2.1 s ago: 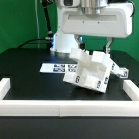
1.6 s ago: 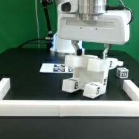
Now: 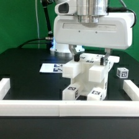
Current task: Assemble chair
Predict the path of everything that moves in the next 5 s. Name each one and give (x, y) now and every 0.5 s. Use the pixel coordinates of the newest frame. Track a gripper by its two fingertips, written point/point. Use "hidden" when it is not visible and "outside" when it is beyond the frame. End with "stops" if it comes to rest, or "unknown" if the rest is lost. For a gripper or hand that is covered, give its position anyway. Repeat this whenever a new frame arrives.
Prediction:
white toy chair: (88, 76) (88, 76) (88, 76) (88, 76) (88, 76) (88, 76) (87, 77) (86, 77) (85, 77) (80, 77) (76, 77)
gripper: (78, 61)/(101, 64) (84, 52)/(107, 54) (97, 42)/(119, 43) (101, 44)/(123, 45) (108, 45)/(129, 46) (110, 50)/(131, 50) (116, 52)/(136, 53) (112, 61)/(131, 63) (106, 62)/(126, 64) (102, 62)/(123, 64) (109, 60)/(129, 61)

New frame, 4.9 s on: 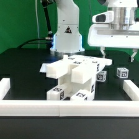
white cube nut with markers: (123, 73) (123, 73) (123, 73) (123, 73) (123, 73) (123, 73) (122, 73) (121, 69) (122, 53) (117, 43) (110, 42)
gripper: (108, 60)/(128, 62) (111, 61)/(130, 61) (115, 62)/(133, 61) (116, 63)/(133, 62) (116, 69)/(131, 68) (115, 73)/(130, 72) (118, 73)/(126, 73) (120, 70)/(127, 70) (120, 52)/(127, 51) (115, 44)/(123, 43) (108, 44)/(115, 42)

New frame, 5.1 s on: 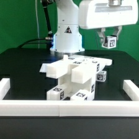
white cube nut with markers: (109, 42) (106, 41) (95, 46) (90, 48) (89, 51) (89, 52) (89, 53) (89, 54) (89, 55) (88, 56) (88, 57)
gripper: (105, 42)/(112, 41) (102, 41)/(110, 40) (91, 46)/(99, 45) (86, 48)/(94, 47) (85, 51)/(93, 50) (84, 53)/(92, 52) (85, 53)/(93, 52) (86, 54)/(94, 53) (85, 55)/(93, 54) (84, 57)/(92, 56) (83, 57)/(91, 56)

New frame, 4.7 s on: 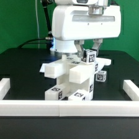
gripper: (83, 57)/(91, 56) (83, 57)/(91, 56) (83, 57)/(91, 56) (82, 57)/(92, 56) (82, 56)/(93, 57) (82, 56)/(93, 57) (83, 56)/(93, 57) (84, 56)/(93, 58) (80, 55)/(99, 58) (77, 56)/(103, 57) (77, 57)/(101, 56)

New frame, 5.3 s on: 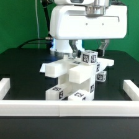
gripper: (77, 57)/(99, 56) (83, 57)/(93, 56) (83, 57)/(94, 57) (83, 56)/(95, 57) (84, 56)/(95, 58) (84, 56)/(97, 58) (79, 56)/(102, 59) (79, 56)/(105, 58) (79, 58)/(102, 57) (80, 58)/(99, 56) (85, 58)/(94, 57)

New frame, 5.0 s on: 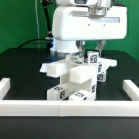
gripper: (85, 58)/(94, 57) (84, 57)/(95, 57) (85, 57)/(96, 58) (86, 57)/(96, 58) (88, 56)/(97, 58) (86, 56)/(99, 59) (82, 57)/(106, 60) (80, 58)/(106, 59) (81, 59)/(104, 58) (83, 59)/(99, 58) (86, 59)/(96, 58)

